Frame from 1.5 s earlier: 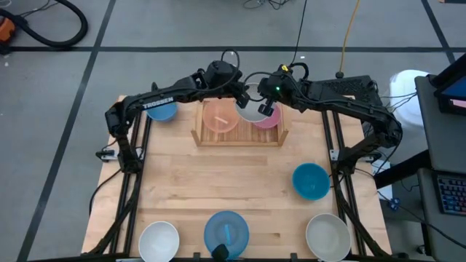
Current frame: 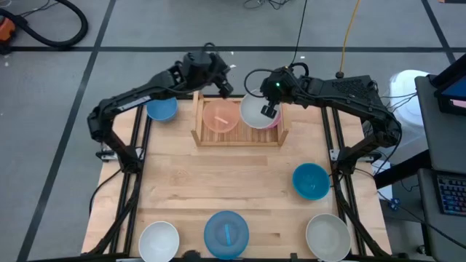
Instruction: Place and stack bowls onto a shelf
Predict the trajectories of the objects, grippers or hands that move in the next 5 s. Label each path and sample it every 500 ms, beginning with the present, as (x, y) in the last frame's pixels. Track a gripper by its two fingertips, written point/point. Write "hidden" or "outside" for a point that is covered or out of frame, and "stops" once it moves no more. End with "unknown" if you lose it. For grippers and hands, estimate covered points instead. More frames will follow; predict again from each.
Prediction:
robot's left gripper: (228, 66)/(230, 68) (200, 56)/(202, 58) (196, 57)/(198, 59) stops
robot's right gripper: (265, 91)/(265, 91) (268, 88)/(268, 88) (269, 96)/(269, 96) (268, 100)/(269, 100) (262, 98)/(264, 94) (261, 90)/(262, 87) (264, 92)/(264, 92) (267, 100)/(267, 100) (264, 105)/(264, 105) (265, 110)/(265, 110) (264, 120)/(264, 120)

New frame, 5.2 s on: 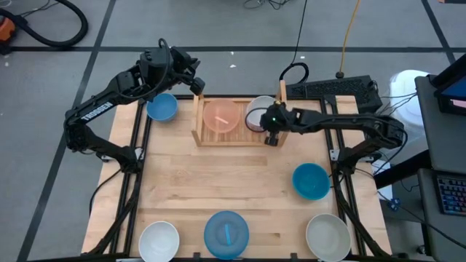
robot's left gripper: (197, 59)/(200, 61) (198, 59)/(200, 61) (198, 60)/(200, 62) (198, 60)/(200, 62) (198, 60)/(200, 62) (198, 60)/(200, 62) (198, 60)/(200, 62) (198, 60)/(200, 62) (199, 70)/(200, 72) (198, 75)/(200, 77) (198, 81)/(199, 83)
robot's right gripper: (263, 122)/(263, 122) (264, 110)/(264, 110) (267, 96)/(267, 96) (266, 91)/(266, 91) (263, 95)/(263, 95) (262, 97)/(262, 97) (260, 96)/(260, 96) (268, 105)/(268, 105) (283, 123)/(283, 123) (286, 122)/(287, 120) (286, 133)/(287, 126)

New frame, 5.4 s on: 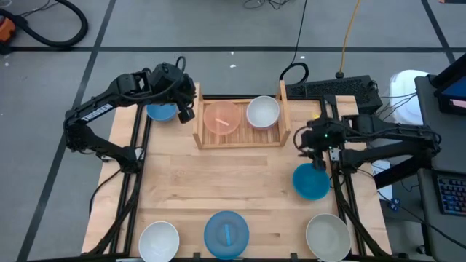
robot's left gripper: (195, 93)/(196, 96) (192, 98)/(193, 100) (176, 122)/(176, 125) (178, 143)/(178, 145) (172, 167)/(171, 169) (166, 192)/(165, 195) (162, 218)/(162, 220) (157, 220)/(157, 222) stops
robot's right gripper: (298, 157)/(297, 151) (306, 169)/(305, 163) (302, 170)/(300, 165) (294, 170)/(293, 164) (289, 165)/(288, 159) stops

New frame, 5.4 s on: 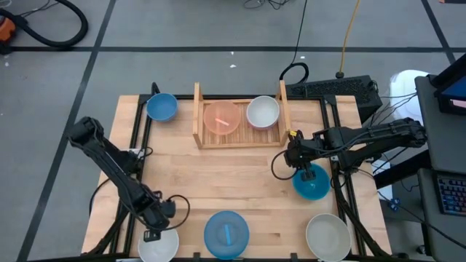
white bowl: (158, 243) (170, 224) (182, 205) (194, 181) (207, 141) (224, 110) (240, 93) (243, 92) (243, 93) (243, 95) (244, 98)
robot's left gripper: (159, 223)/(159, 225) (166, 227)/(166, 227) (173, 211)/(173, 211) (184, 162)/(184, 162) (197, 119)/(197, 119) (216, 97)/(216, 97) (230, 77)/(230, 77) (232, 79)/(232, 79) (230, 80)/(230, 80) (232, 82)/(232, 82) (233, 85)/(233, 85)
robot's right gripper: (289, 163)/(287, 158) (289, 163)/(287, 158) (288, 154)/(287, 149) (285, 148)/(284, 142) (280, 133)/(281, 127) (273, 111)/(277, 106) (260, 104)/(264, 100) (253, 100)/(258, 95) (258, 95)/(262, 92) (260, 93)/(264, 90) (262, 90)/(263, 90)

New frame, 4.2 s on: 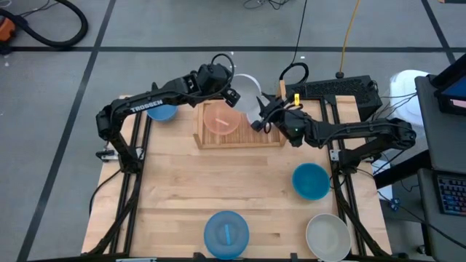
white bowl: (242, 93) (244, 96) (245, 99) (246, 102) (246, 101) (245, 100) (245, 99) (250, 102) (257, 105) (263, 108) (264, 111)
robot's left gripper: (230, 80)/(230, 80) (233, 84)/(233, 84) (233, 85)/(234, 86) (238, 82)/(241, 85) (237, 76)/(240, 80) (235, 75)/(238, 79) (238, 73)/(240, 78) (242, 75)/(244, 80) (228, 68)/(230, 73) (215, 62)/(218, 67) (213, 61)/(216, 67)
robot's right gripper: (258, 95)/(262, 91) (260, 92)/(263, 90) (262, 91)/(263, 90) (260, 92)/(260, 92) (261, 91)/(261, 91) (261, 91)/(261, 91) (262, 91)/(262, 91) (262, 95)/(262, 95) (267, 95)/(267, 95) (274, 96)/(274, 96) (274, 100)/(274, 100)

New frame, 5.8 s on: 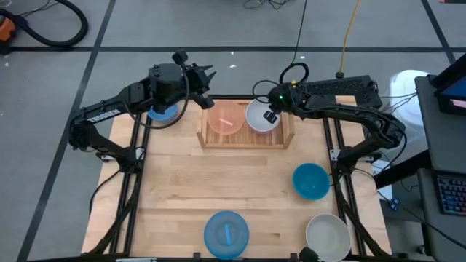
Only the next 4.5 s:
robot's left gripper: (212, 65)/(215, 70) (205, 60)/(208, 65) (201, 86)/(203, 91) (199, 141)/(198, 145) (202, 168)/(202, 173) (208, 187)/(209, 191) (213, 210)/(214, 214) (213, 214)/(215, 218) stops
robot's right gripper: (269, 100)/(272, 97) (264, 91)/(269, 85) (277, 81)/(282, 75) (284, 78)/(289, 71) (289, 78)/(295, 71) (292, 79)/(298, 71) stops

